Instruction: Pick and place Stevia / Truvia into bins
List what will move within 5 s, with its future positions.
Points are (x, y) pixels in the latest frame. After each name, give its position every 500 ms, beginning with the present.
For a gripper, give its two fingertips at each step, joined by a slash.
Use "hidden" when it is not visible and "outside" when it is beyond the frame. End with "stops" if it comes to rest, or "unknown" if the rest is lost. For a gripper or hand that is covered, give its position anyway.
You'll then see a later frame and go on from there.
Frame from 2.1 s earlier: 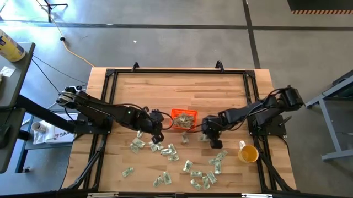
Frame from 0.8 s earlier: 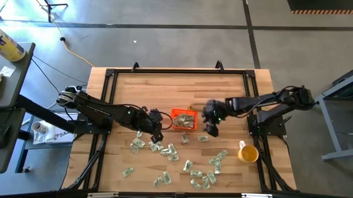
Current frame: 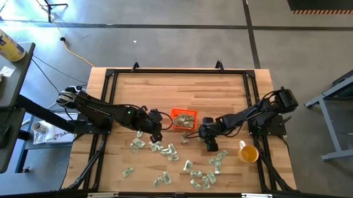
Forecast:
green and white sweetener packet: (203, 139) hidden (191, 118) (182, 120) stops
green and white sweetener packet: (140, 133) (140, 133) (140, 133) (140, 133) hidden hidden hidden (181, 114) (184, 117) stops
robot's left gripper: (157, 122)/(159, 126) (156, 122)/(158, 125) (151, 120)/(153, 123) (147, 120)/(149, 123) (134, 129)/(137, 131) (135, 130)/(143, 134) (142, 131)/(144, 132) (171, 107)/(173, 109) (179, 115)/(181, 119) (165, 107)/(169, 113) (156, 106)/(160, 112)
robot's right gripper: (203, 142)/(202, 136) (202, 134)/(202, 134) (188, 119)/(188, 118) (189, 115)/(191, 109) (193, 113)/(196, 106) (195, 114)/(198, 106) (196, 111)/(199, 103) (214, 103)/(219, 95) (217, 111)/(222, 104) (220, 138)/(220, 129) (224, 157)/(220, 149)

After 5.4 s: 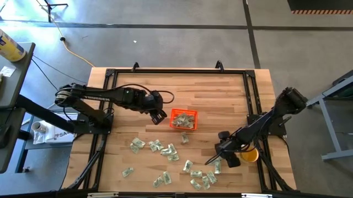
green and white sweetener packet: (221, 156) (206, 141) (190, 127) (186, 124) stops
green and white sweetener packet: (138, 143) (138, 143) (138, 143) (138, 143) (138, 143) hidden hidden hidden hidden (148, 133) hidden
robot's left gripper: (156, 105)/(160, 111) (156, 105)/(160, 111) (152, 110)/(156, 115) (139, 129)/(143, 134) (139, 131)/(143, 136) (136, 137)/(140, 147) (138, 139)/(138, 145) (141, 144)/(141, 145) (146, 141)/(146, 142) (151, 130)/(154, 133) (146, 131)/(148, 135)
robot's right gripper: (224, 158)/(222, 151) (218, 141)/(218, 140) (190, 124)/(191, 122) (189, 125)/(191, 118) (193, 134)/(194, 128) (195, 132)/(196, 126) (195, 128)/(196, 122) (195, 127)/(196, 122) stops

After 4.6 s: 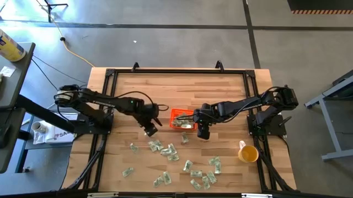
robot's left gripper: (150, 129)/(153, 133) (144, 131)/(147, 135) (145, 134)/(150, 137) (143, 135)/(148, 137) (146, 135)/(151, 137) (148, 134)/(153, 135) (149, 130)/(154, 132) (152, 130)/(154, 130) (159, 128)/(160, 128) (173, 111)/(173, 112) (173, 116)/(175, 118)
robot's right gripper: (198, 127)/(199, 122) (198, 127)/(199, 122) (197, 127)/(198, 122) (197, 127)/(198, 122) (197, 126)/(198, 121) (197, 126)/(198, 121) (197, 126)/(198, 121) (197, 125)/(198, 120) (198, 125)/(199, 120) (204, 125)/(206, 120) (210, 125)/(211, 121)

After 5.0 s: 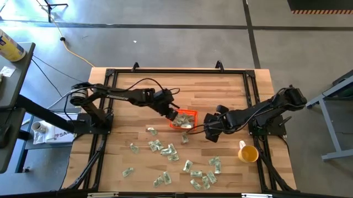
green and white sweetener packet: (152, 131) hidden hidden (152, 131) hidden hidden hidden (168, 125) (178, 122) (184, 119) (184, 119)
robot's left gripper: (173, 116)/(175, 118) (151, 124)/(153, 129) (151, 128)/(152, 136) (153, 128)/(154, 135) (154, 129)/(154, 136) (154, 133)/(154, 140) (151, 132)/(151, 139) (157, 130)/(157, 131) (181, 109)/(181, 109) (178, 117)/(180, 123) (158, 120)/(160, 127)
robot's right gripper: (210, 125)/(211, 121) (205, 130)/(206, 126) (203, 130)/(204, 126) (203, 130)/(204, 126) (204, 130)/(205, 126) (204, 129)/(205, 125) (203, 128)/(205, 124) (205, 129)/(207, 125) (214, 129)/(216, 125) (214, 131)/(216, 126) (222, 159)/(221, 154)

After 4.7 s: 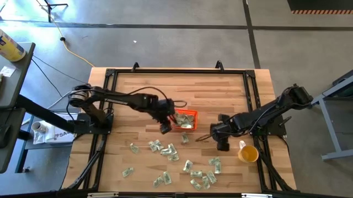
green and white sweetener packet: (214, 161) hidden hidden hidden hidden hidden hidden hidden hidden hidden (202, 126)
robot's left gripper: (168, 120)/(171, 127) (155, 123)/(157, 130) (144, 127)/(146, 135) (137, 124)/(141, 131) (137, 124)/(141, 131) (138, 124)/(141, 131) (140, 124)/(143, 131) (140, 124)/(143, 131) (142, 125)/(146, 131) (142, 124)/(146, 131) (140, 126)/(144, 133)
robot's right gripper: (217, 138)/(217, 134) (218, 164)/(217, 160) (213, 160)/(212, 154) (213, 163)/(212, 155) (212, 151)/(212, 149) (204, 137)/(205, 133) (218, 138)/(219, 128) (216, 137)/(215, 128) (216, 136)/(216, 127) (214, 130)/(214, 130) (194, 114)/(194, 114)

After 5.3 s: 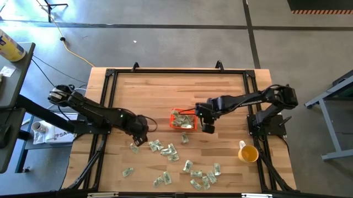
green and white sweetener packet: (186, 124) (186, 124) (183, 124) (179, 124) stops
green and white sweetener packet: (134, 148) (134, 148) hidden hidden hidden hidden hidden hidden hidden (177, 117) (177, 117)
green and white sweetener packet: hidden hidden hidden (192, 124) (184, 117) (178, 116) (180, 117) stops
robot's left gripper: (138, 130)/(141, 136) (137, 131)/(141, 137) (138, 129)/(142, 136) (131, 135)/(135, 141) (135, 143)/(139, 149) (134, 145)/(136, 153) (134, 144)/(132, 152) (135, 146)/(134, 147) (161, 116)/(161, 117) (174, 112)/(176, 116) (155, 126)/(157, 131)
robot's right gripper: (205, 121)/(205, 119) (202, 128)/(203, 119) (202, 126)/(203, 125) (201, 128)/(201, 128) (184, 118)/(184, 117) (180, 120)/(183, 113) (184, 125)/(187, 115) (188, 124)/(191, 114) (213, 112)/(218, 102) (215, 112)/(219, 102) (223, 147)/(220, 136)

